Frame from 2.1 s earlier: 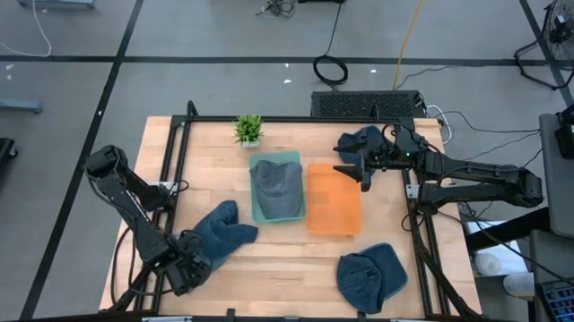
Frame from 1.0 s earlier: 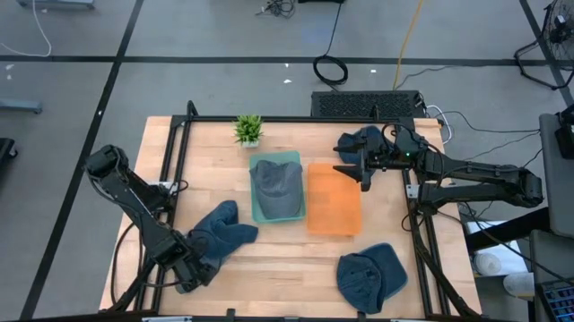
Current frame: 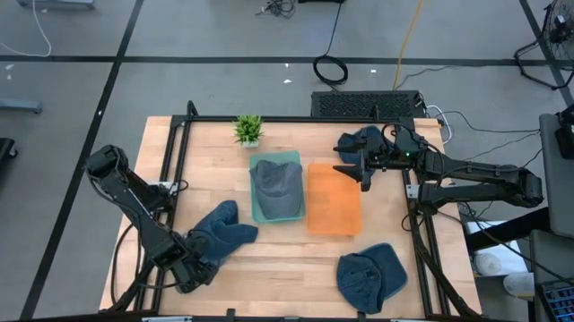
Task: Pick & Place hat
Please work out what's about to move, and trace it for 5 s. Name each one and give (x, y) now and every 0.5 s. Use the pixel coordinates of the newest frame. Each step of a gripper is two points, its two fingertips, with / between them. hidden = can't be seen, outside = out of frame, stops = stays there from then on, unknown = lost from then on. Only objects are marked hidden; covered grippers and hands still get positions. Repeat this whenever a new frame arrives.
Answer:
gray baseball cap: (195, 263) (195, 263) (195, 263) (195, 263) (195, 265) (195, 270) (194, 273) (191, 276) (200, 267) (215, 224) (236, 181)
blue baseball cap: (221, 233) (221, 233) (221, 233) (221, 233) (221, 234) (221, 237) (224, 236) (231, 237) (227, 243) stops
robot's left gripper: (188, 261)/(207, 273) (188, 264)/(206, 276) (190, 264)/(207, 277) (190, 264)/(208, 276) (187, 270)/(204, 283) (184, 286)/(187, 288) (186, 286)/(186, 286) (185, 295)/(185, 295) (195, 288)/(195, 288) (219, 241)/(219, 241) (237, 199)/(237, 199)
robot's right gripper: (333, 166)/(333, 150) (333, 166)/(333, 150) (333, 166)/(333, 150) (333, 166)/(333, 150) (333, 166)/(333, 150) (333, 166)/(333, 150) (333, 166)/(333, 150) (334, 162)/(334, 147) (340, 156)/(336, 144) (346, 167)/(338, 154) (344, 165)/(335, 154)

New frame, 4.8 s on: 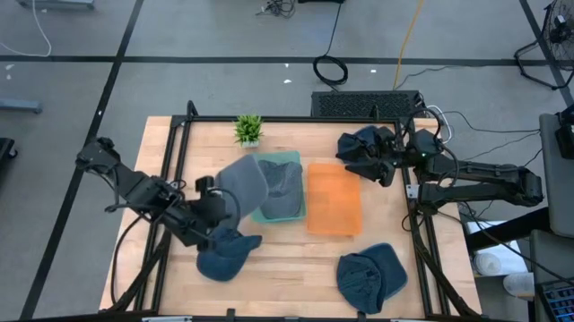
gray baseball cap: (229, 193) (247, 163) (276, 186) (280, 173) (287, 164) (295, 157) (297, 159) (300, 165) (326, 154) (312, 168) (297, 183)
robot's left gripper: (232, 214)/(232, 214) (242, 180)/(242, 180) (261, 166)/(261, 166) (267, 148)/(267, 148) (277, 133)/(277, 133) (281, 129)/(281, 129) (279, 132)/(279, 132) (283, 140)/(285, 143) (279, 165)/(283, 179) (276, 159)/(279, 183) (273, 153)/(275, 176)
robot's right gripper: (346, 166)/(337, 156) (338, 146)/(336, 137) (330, 161)/(327, 149) (328, 173)/(327, 160) (329, 179)/(326, 162) (323, 192)/(316, 172) (316, 188)/(313, 179) (317, 189)/(317, 189) (337, 183)/(337, 183) (330, 201)/(330, 201) (315, 205)/(315, 205)

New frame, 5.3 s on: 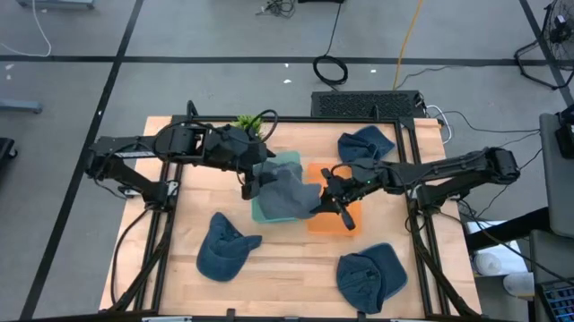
gray baseball cap: (288, 191) (288, 193) (288, 194) (285, 193) (268, 184) (250, 157) (252, 162) (255, 165) (256, 168) (256, 170) (260, 167)
robot's left gripper: (275, 156)/(277, 179) (281, 168)/(282, 187) (282, 177)/(283, 185) (282, 190)/(282, 191) (268, 170)/(267, 170) (243, 138)/(243, 139) (253, 147)/(253, 148) (259, 150)/(259, 151) (259, 151)/(259, 151) (258, 156)/(258, 157) (263, 149)/(263, 150)
robot's right gripper: (310, 211)/(310, 211) (310, 215)/(310, 215) (310, 215)/(310, 215) (310, 212)/(309, 212) (312, 187)/(312, 178) (327, 148)/(329, 138) (334, 144)/(334, 134) (342, 137)/(340, 128) stops

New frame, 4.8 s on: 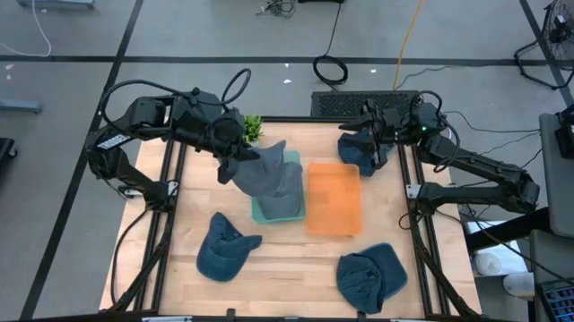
gray baseball cap: (257, 169) (265, 164) (274, 177) (279, 186) (280, 188) (280, 188) (278, 186) (276, 183) (277, 183) (278, 186) (278, 188)
robot's left gripper: (259, 155)/(259, 155) (267, 150)/(267, 151) (277, 161)/(277, 162) (283, 175)/(283, 175) (284, 182)/(285, 183) (286, 185)/(286, 185) (279, 177)/(279, 178) (273, 164)/(274, 166) (270, 156)/(275, 168) (272, 170)/(274, 177) (278, 177)/(278, 177)
robot's right gripper: (342, 137)/(340, 128) (342, 138)/(340, 128) (342, 138)/(340, 128) (342, 138)/(340, 128) (342, 138)/(340, 128) (342, 138)/(340, 128) (340, 140)/(338, 130) (339, 141)/(337, 131) (338, 143)/(337, 133) (336, 149)/(334, 139) (335, 152)/(333, 143)

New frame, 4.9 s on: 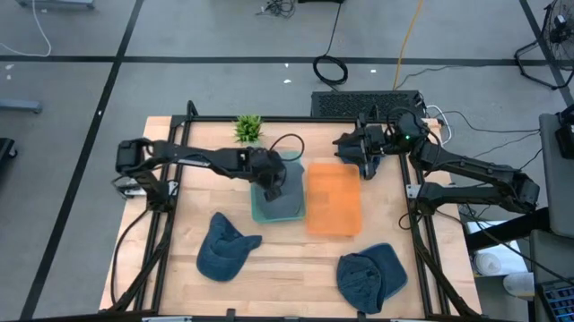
robot's left gripper: (277, 176)/(278, 177) (280, 181)/(280, 181) (280, 173)/(282, 178) (267, 165)/(269, 174) (250, 168)/(251, 182) (242, 161)/(243, 182) (232, 167)/(233, 185) stops
robot's right gripper: (335, 152)/(333, 143) (335, 152)/(333, 143) (335, 151)/(334, 142) (335, 156)/(332, 147) (335, 181)/(328, 165) (339, 193)/(330, 177) (327, 177)/(328, 163) (341, 160)/(352, 141) (364, 144)/(381, 128) (377, 117)/(391, 102) (392, 115)/(398, 98)

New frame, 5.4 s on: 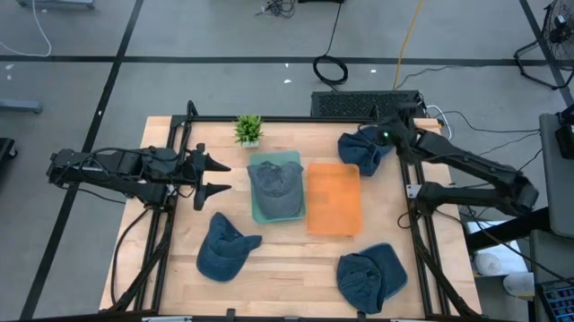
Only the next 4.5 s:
robot's right gripper: (404, 127)/(405, 108) (398, 164)/(399, 144) (391, 165)/(391, 144) (387, 165)/(388, 145) (386, 163)/(386, 144) (382, 163)/(383, 144) (381, 160)/(382, 141) (383, 168)/(382, 149) (382, 163)/(382, 149) (391, 152)/(391, 152)

